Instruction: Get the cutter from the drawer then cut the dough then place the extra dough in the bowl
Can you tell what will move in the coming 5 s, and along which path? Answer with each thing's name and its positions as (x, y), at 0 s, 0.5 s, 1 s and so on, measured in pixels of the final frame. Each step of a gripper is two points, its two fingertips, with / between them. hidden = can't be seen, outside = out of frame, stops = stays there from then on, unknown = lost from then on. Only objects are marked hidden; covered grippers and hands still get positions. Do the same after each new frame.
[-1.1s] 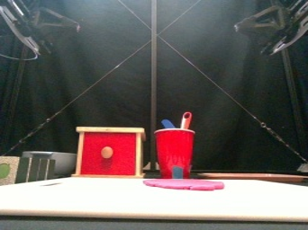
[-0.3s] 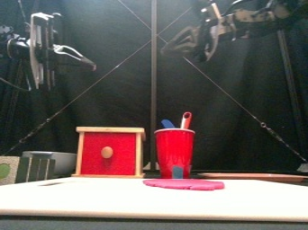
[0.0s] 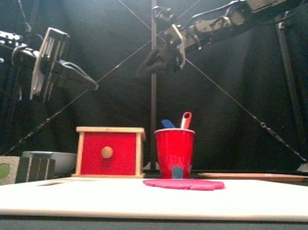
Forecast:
left gripper: (98, 86)/(95, 89) (107, 121)/(104, 124) (105, 136)/(103, 139) (105, 144)/(102, 146) (108, 142)/(101, 152) (112, 145)/(100, 158) (114, 149)/(103, 160) (116, 150)/(105, 159) (116, 150)/(105, 159) (115, 150)/(104, 160) (115, 149)/(103, 160)
right gripper: (137, 74)/(140, 77) (115, 119)/(117, 121) (111, 126)/(115, 127) stops

